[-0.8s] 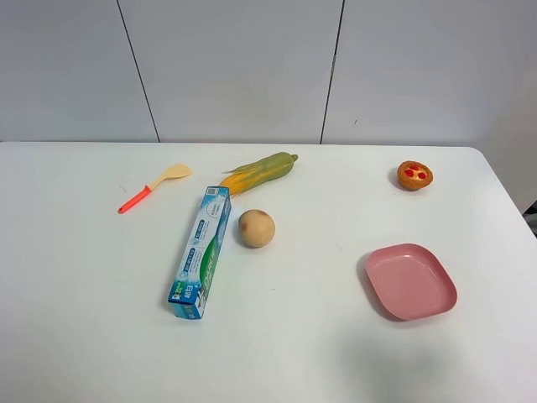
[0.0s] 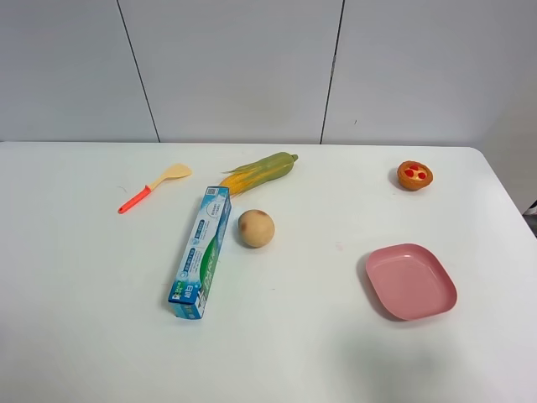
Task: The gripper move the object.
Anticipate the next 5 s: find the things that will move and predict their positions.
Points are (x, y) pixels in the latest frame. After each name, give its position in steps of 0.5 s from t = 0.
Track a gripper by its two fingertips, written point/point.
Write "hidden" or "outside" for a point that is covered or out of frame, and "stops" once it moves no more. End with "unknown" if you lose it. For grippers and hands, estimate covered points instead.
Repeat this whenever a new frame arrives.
blue and green toothpaste box: (201, 250) (201, 250) (201, 250) (201, 250) (201, 250) (201, 250) (196, 249) (202, 197) (269, 150) (307, 170) (324, 196)
black robot gripper: outside outside outside (212, 258)/(184, 261) (218, 259)/(191, 257) (217, 266)/(187, 261) (217, 255)/(196, 263) (225, 203)/(205, 213) (289, 162)/(270, 171) (328, 182)/(308, 190) (346, 203)/(326, 207)

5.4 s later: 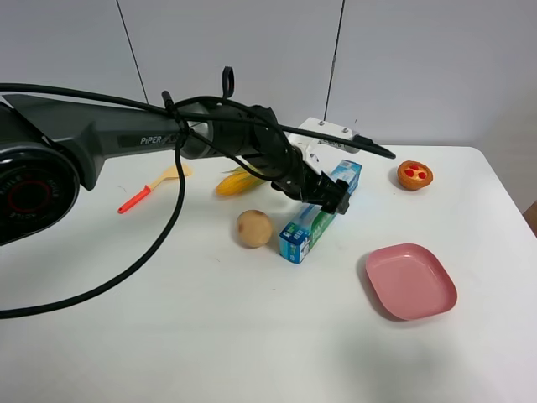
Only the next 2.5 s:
black robot gripper: (347, 208)/(326, 207) (334, 184)/(314, 184) (225, 107)/(203, 107) outside outside outside

